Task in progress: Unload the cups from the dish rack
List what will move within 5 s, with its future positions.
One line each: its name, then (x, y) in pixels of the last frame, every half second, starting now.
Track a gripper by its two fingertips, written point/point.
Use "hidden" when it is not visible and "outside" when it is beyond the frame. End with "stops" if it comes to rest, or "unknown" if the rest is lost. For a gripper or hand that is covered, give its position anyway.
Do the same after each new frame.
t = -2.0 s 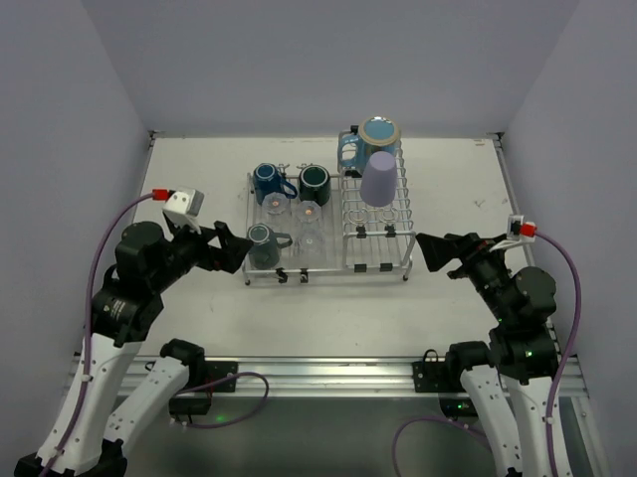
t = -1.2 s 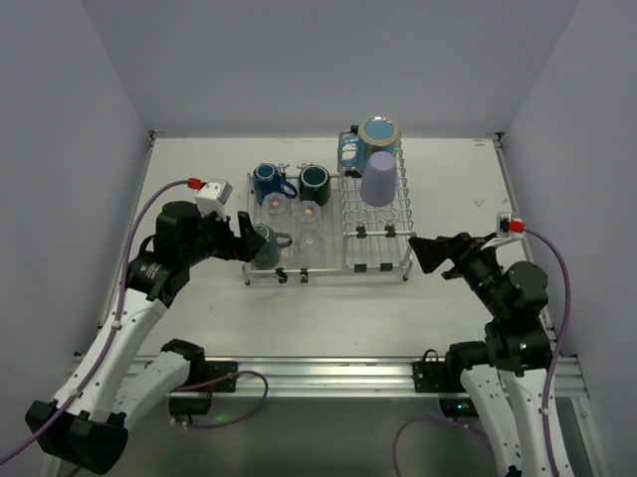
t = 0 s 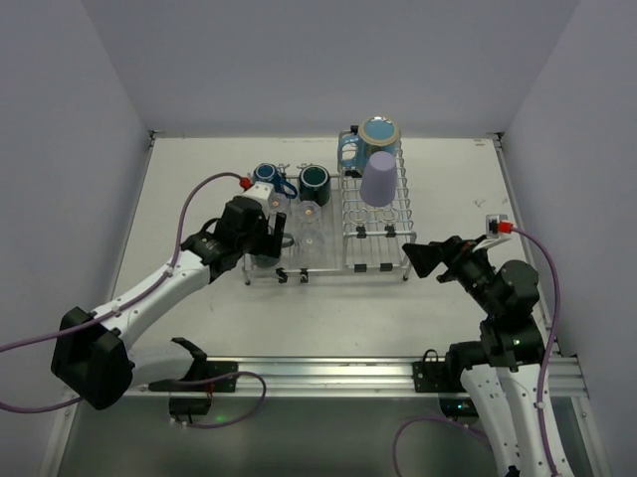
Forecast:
grey-green mug: (266, 246) (266, 245) (269, 233) (285, 217) (296, 224) (296, 235) (307, 238) (347, 218) (472, 156) hidden (442, 188)
robot's left gripper: (249, 234)/(281, 241) (251, 236)/(279, 241) (242, 227)/(271, 231) (265, 205)/(286, 210) (281, 217)/(290, 223) (282, 229)/(287, 235) (282, 232)/(287, 239) (266, 220)/(282, 236) (246, 232)/(272, 247) (240, 244)/(270, 258) (242, 247)/(272, 262)
robot's right gripper: (405, 244)/(428, 243) (404, 245)/(427, 243) (403, 241)/(418, 237) (361, 259)/(366, 247) (322, 259)/(330, 244) (301, 258)/(306, 242) (298, 257)/(299, 255) (330, 239)/(331, 238) (476, 142)/(480, 143) (462, 153)/(465, 154) (428, 179)/(431, 180)

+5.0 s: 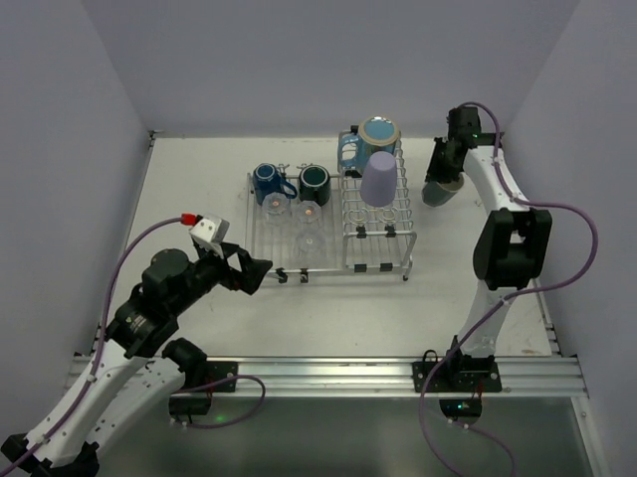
lavender plastic cup: (378, 180) (378, 180) (378, 180) (378, 180) (378, 180) (378, 180) (378, 180) (378, 180) (377, 194) (306, 236) (281, 240)
robot's left gripper: (242, 246)/(272, 262) (239, 243)/(269, 258) (240, 243)/(270, 258) (240, 243)/(270, 257) (239, 243)/(269, 256) (240, 243)/(270, 256) (239, 242)/(269, 255) (239, 242)/(269, 255) (257, 236)/(279, 251) (276, 249)/(279, 259) (274, 250)/(274, 252)
robot's right gripper: (428, 179)/(431, 180) (424, 185)/(426, 186) (417, 181)/(432, 185) (433, 164)/(463, 175) (391, 178)/(425, 169) (366, 171)/(403, 164) (363, 175)/(398, 169) (366, 174)/(394, 169) (367, 191)/(392, 185) (298, 241)/(310, 230) (282, 242)/(290, 232)

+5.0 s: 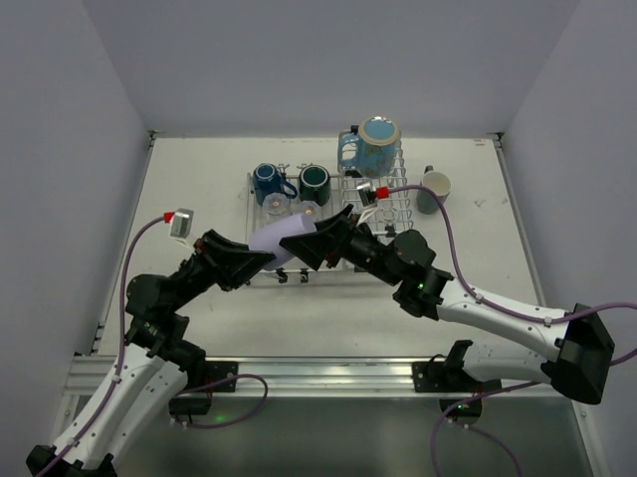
lavender plastic cup: (284, 241) (239, 212) (211, 178) (179, 194) (166, 202) (163, 207) (163, 208) hidden (163, 208) stops
robot's left gripper: (275, 250)/(275, 253) (248, 229)/(248, 229) (228, 181)/(228, 181) (194, 193)/(194, 193) (180, 199)/(180, 199) (170, 206)/(182, 201) (155, 175)/(186, 161) (223, 187)/(253, 190) (232, 225)/(260, 235) (238, 228)/(266, 239) (238, 228)/(266, 239)
robot's right gripper: (282, 242)/(290, 232) (296, 238)/(307, 227) (300, 238)/(322, 223) (301, 287)/(322, 266) (294, 298)/(316, 274) (292, 294)/(316, 271) (307, 262)/(336, 238) (371, 153)/(414, 149) (370, 120)/(411, 119) (358, 126)/(398, 124) (356, 129)/(394, 128)

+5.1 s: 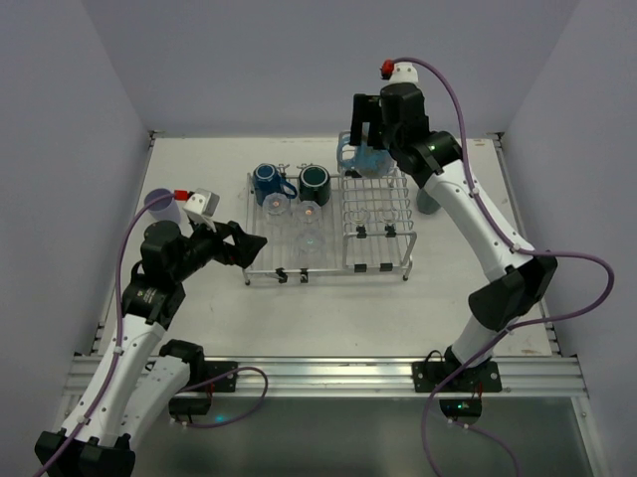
light blue patterned mug: (372, 149) (372, 152) (371, 159) (362, 168) (352, 175) (344, 180) (322, 184) (277, 185) (233, 171) (209, 182) (213, 202)
robot's left gripper: (238, 228)/(266, 239) (249, 226)/(273, 237) (287, 216)/(300, 231) (320, 194)/(334, 209) (325, 189)/(339, 203) (345, 193)/(352, 205) (332, 202)/(333, 206) (289, 190)/(292, 192) (220, 161)/(224, 161) (225, 181)/(229, 181) (224, 206)/(228, 205)
robot's right gripper: (357, 128)/(393, 128) (361, 128)/(397, 132) (371, 128)/(403, 139) (362, 142)/(385, 157) (360, 145)/(372, 160) (355, 155)/(355, 172) (349, 158)/(342, 175) (354, 156)/(347, 170) (373, 187)/(387, 189) (383, 213)/(403, 206) (379, 222)/(400, 212)

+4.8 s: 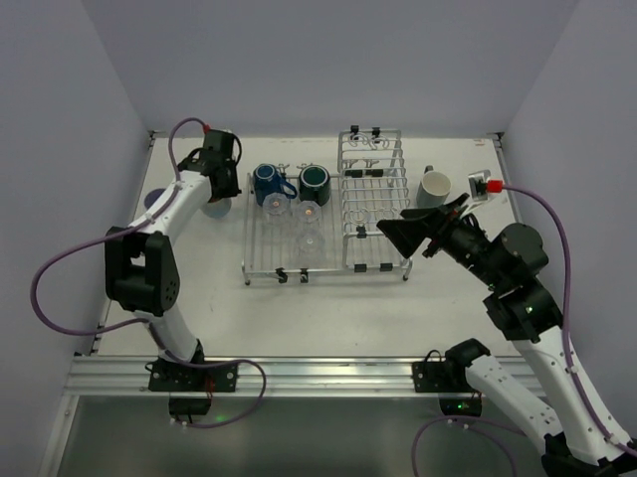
light blue patterned mug: (214, 198) (210, 212) stops
clear glass tumbler: (311, 245) (311, 245) (311, 245) (311, 245) (311, 245) (311, 245) (311, 245) (312, 217) (292, 219) (275, 222) (245, 197)
robot's left gripper: (227, 193)/(231, 193) (221, 209)/(227, 209) (206, 198)/(236, 193) (209, 193)/(241, 189) (217, 225)/(247, 230) (223, 226)/(252, 233) (221, 226)/(251, 232) (245, 228)/(264, 237) (265, 226)/(272, 235) (272, 230)/(272, 232) (263, 207)/(264, 207)
robot's right gripper: (380, 220)/(400, 211) (349, 235)/(370, 221) (307, 244)/(337, 226) (280, 242)/(314, 226) (286, 241)/(320, 229) (291, 245)/(325, 236) (293, 241)/(316, 235) (299, 204)/(325, 201) (293, 212)/(312, 209) (281, 218)/(292, 215) (302, 214)/(319, 213)

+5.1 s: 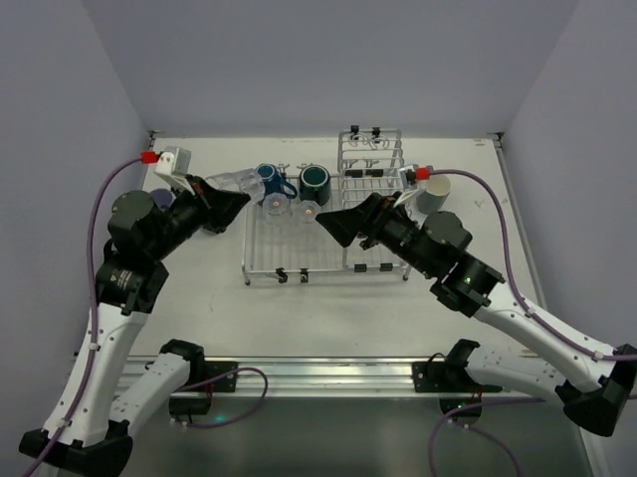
clear glass tumbler: (236, 187) (214, 228) (207, 255) (205, 261) stops
clear glass tumbler: (277, 212) (277, 212) (277, 212) (277, 212) (277, 212) (277, 212) (277, 212) (282, 209) (292, 203) (303, 221) (310, 221)
robot's left gripper: (248, 195)/(249, 195) (222, 241)/(223, 241) (221, 261)/(222, 261) (200, 256)/(230, 253) (242, 204)/(274, 204) (259, 208)/(289, 208) (266, 203)/(290, 204) (255, 199)/(280, 199) (273, 197)/(290, 201) (295, 212)/(301, 219) (300, 214)/(304, 225)
robot's right gripper: (319, 215)/(339, 212) (333, 227)/(361, 219) (351, 229)/(379, 217) (348, 233)/(377, 220) (341, 233)/(370, 222) (341, 233)/(370, 221) (337, 235)/(366, 223) (332, 235)/(359, 224) (331, 238)/(346, 233) (327, 239)/(336, 232) (315, 231)/(315, 231)

